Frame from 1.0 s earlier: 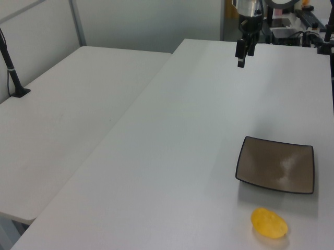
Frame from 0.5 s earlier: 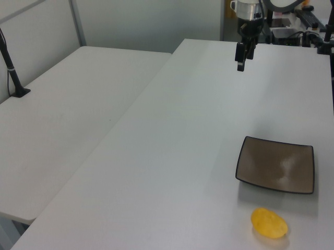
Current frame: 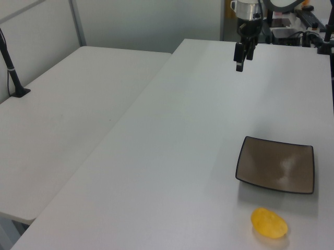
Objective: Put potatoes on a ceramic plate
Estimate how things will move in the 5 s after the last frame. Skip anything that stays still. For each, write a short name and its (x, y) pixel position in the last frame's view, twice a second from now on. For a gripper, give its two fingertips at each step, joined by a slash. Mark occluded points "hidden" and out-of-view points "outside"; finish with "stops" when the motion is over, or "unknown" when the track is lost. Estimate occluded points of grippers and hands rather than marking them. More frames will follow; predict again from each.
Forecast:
yellow potato: (269, 223) (269, 223) (269, 223) (269, 223) (269, 223) (269, 223) (269, 223) (269, 223) (269, 223) (268, 224) (265, 213)
gripper: (249, 61)/(240, 72) (244, 76)/(236, 87) (247, 96)/(241, 108) (252, 116)/(241, 129) (265, 140)/(251, 154) (270, 164)/(252, 178) (275, 182)/(258, 197) (277, 206)/(260, 223) (273, 213)/(256, 231) (268, 218)/(257, 230) (265, 212)/(254, 225)

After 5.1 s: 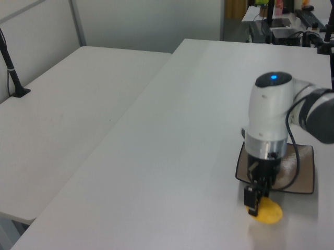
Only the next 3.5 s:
yellow potato: (264, 209) (263, 164) (265, 153) (285, 167) (288, 168) stops
gripper: (263, 203)/(253, 215) (261, 158)/(255, 171) (257, 143)/(251, 155) (256, 137)/(248, 154) (260, 125)/(258, 143) (266, 86)/(266, 101) (264, 61)/(261, 72) (258, 62)/(253, 73)

